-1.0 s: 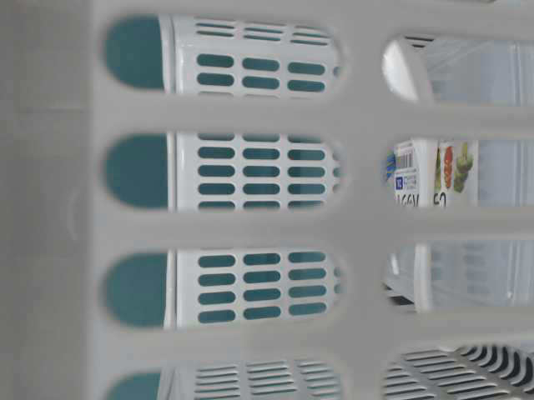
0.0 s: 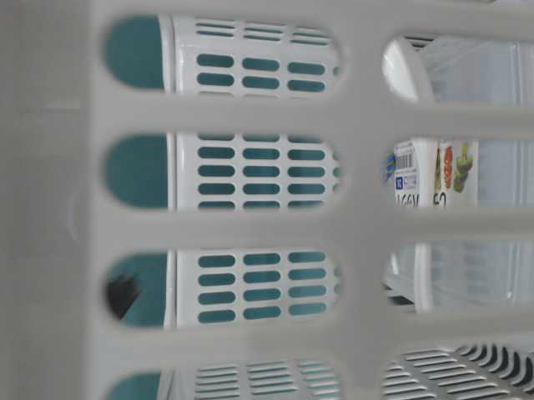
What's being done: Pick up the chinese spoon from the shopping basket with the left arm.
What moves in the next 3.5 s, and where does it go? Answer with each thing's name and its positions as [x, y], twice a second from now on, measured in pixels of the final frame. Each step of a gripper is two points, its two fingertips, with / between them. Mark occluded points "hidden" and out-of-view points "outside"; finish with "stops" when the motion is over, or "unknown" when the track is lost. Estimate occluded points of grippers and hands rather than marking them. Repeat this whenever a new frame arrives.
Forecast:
white chinese spoon: [419, 154] [419, 154] [419, 154] [423, 152] [430, 147] [399, 148] hidden hidden
black robot gripper: [137, 286]/[125, 277] [243, 234]/[204, 224] [373, 194]/[365, 184] [456, 196]/[449, 185] [458, 191]/[453, 179] [416, 185]/[412, 175] outside outside

